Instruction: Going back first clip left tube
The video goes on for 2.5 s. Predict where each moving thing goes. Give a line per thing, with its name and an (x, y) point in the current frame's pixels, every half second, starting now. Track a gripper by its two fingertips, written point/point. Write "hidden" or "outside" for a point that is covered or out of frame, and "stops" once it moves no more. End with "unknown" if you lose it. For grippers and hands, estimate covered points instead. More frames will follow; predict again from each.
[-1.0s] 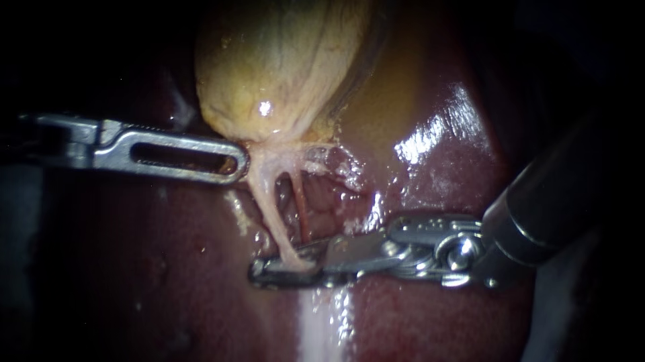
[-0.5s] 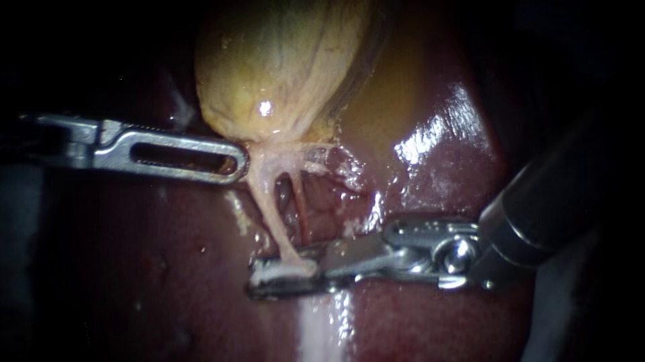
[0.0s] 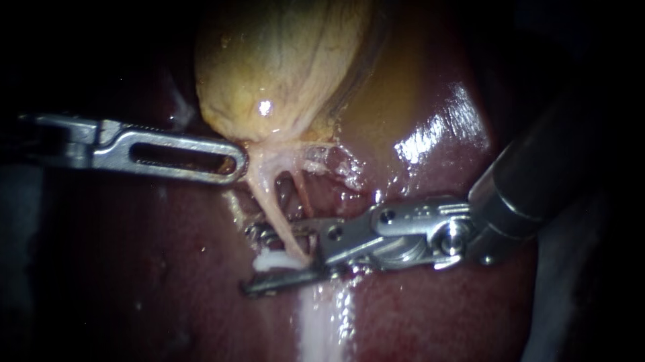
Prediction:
white surgical clip: (282, 261) (286, 264) (288, 266) (289, 267) (293, 269) (296, 270)
left gripper: (246, 158)/(244, 168) (246, 158)/(244, 168) (246, 160)/(244, 170) (248, 161)/(246, 171) (274, 167)/(272, 177) (299, 173)/(297, 183)
right gripper: (248, 231)/(243, 290) (282, 220)/(278, 280) (337, 206)/(336, 274) (387, 167)/(390, 238) stops

